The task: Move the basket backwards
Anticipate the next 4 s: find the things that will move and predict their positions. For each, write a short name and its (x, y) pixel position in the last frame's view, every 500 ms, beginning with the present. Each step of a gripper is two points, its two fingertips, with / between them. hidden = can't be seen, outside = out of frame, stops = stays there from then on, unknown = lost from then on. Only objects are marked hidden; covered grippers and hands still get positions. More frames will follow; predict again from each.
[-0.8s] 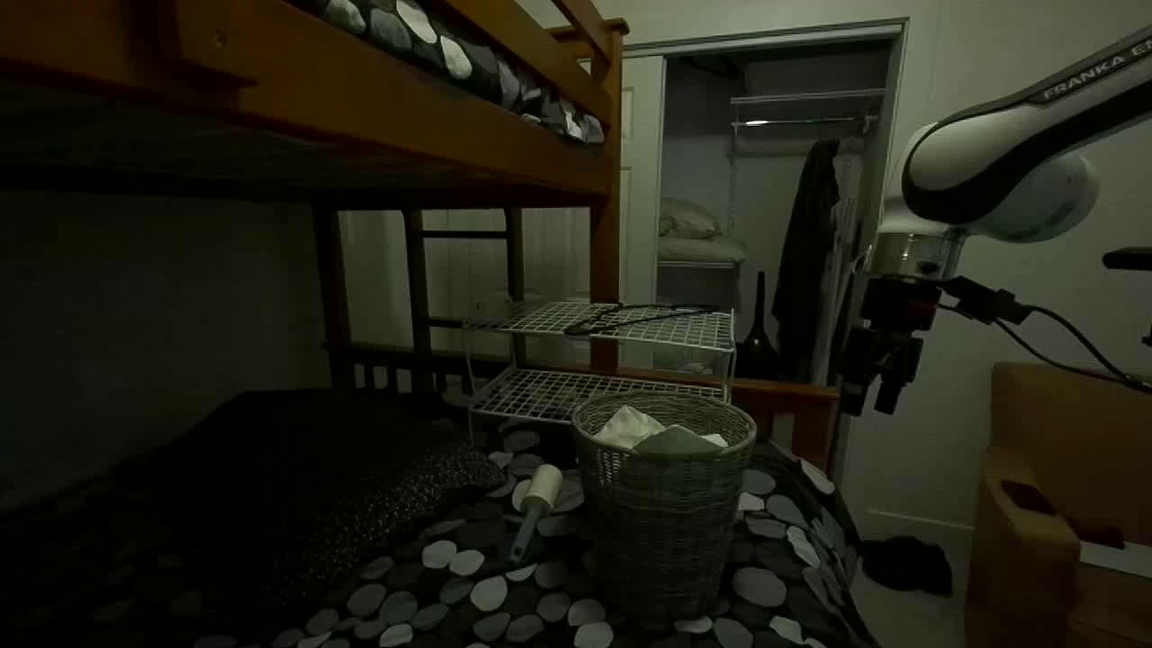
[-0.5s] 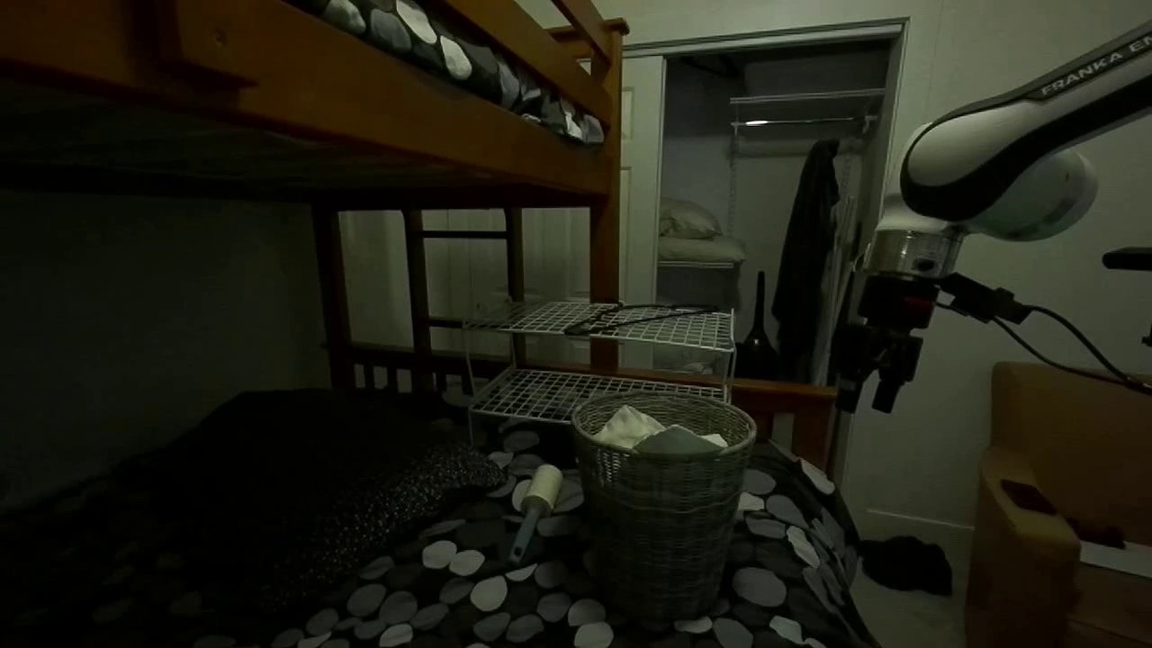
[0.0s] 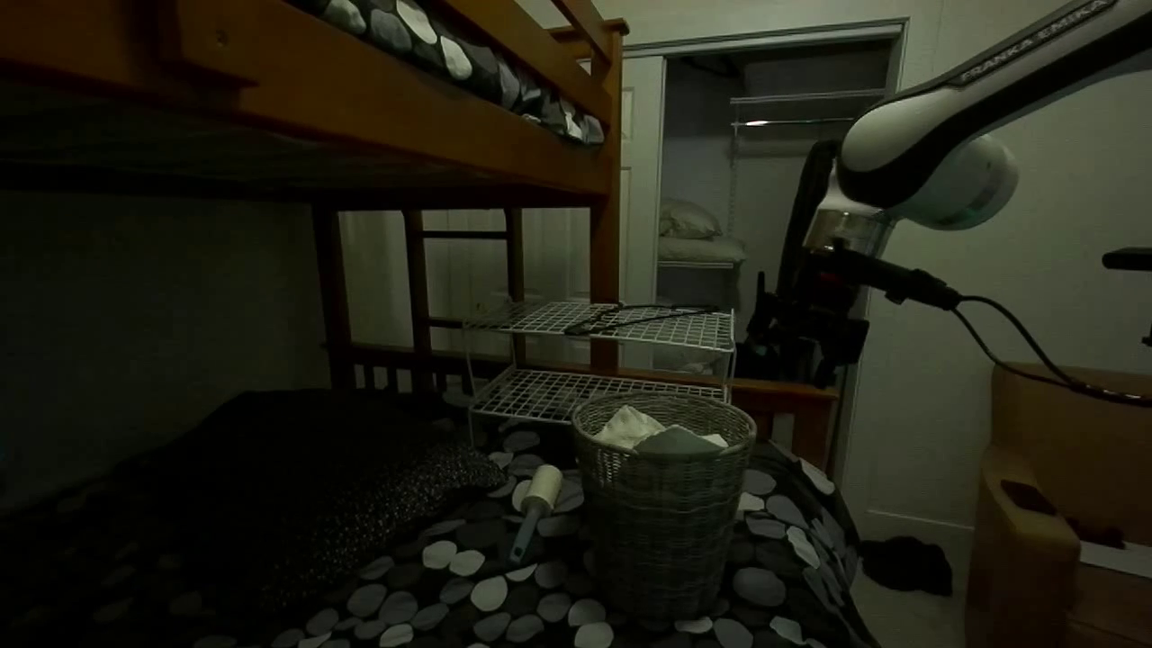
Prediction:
woven basket with laundry: (662, 504) (662, 504) (656, 503) (642, 503) (607, 514) (562, 529) (517, 543) (408, 540) (422, 538)
gripper: (817, 388)/(762, 375) (790, 446)/(731, 436) (748, 466)/(724, 462) (729, 455)/(723, 453) (721, 445)/(715, 443) (698, 427)/(692, 425) (668, 459)/(661, 458) (524, 483)/(516, 480) (500, 438)/(480, 425)

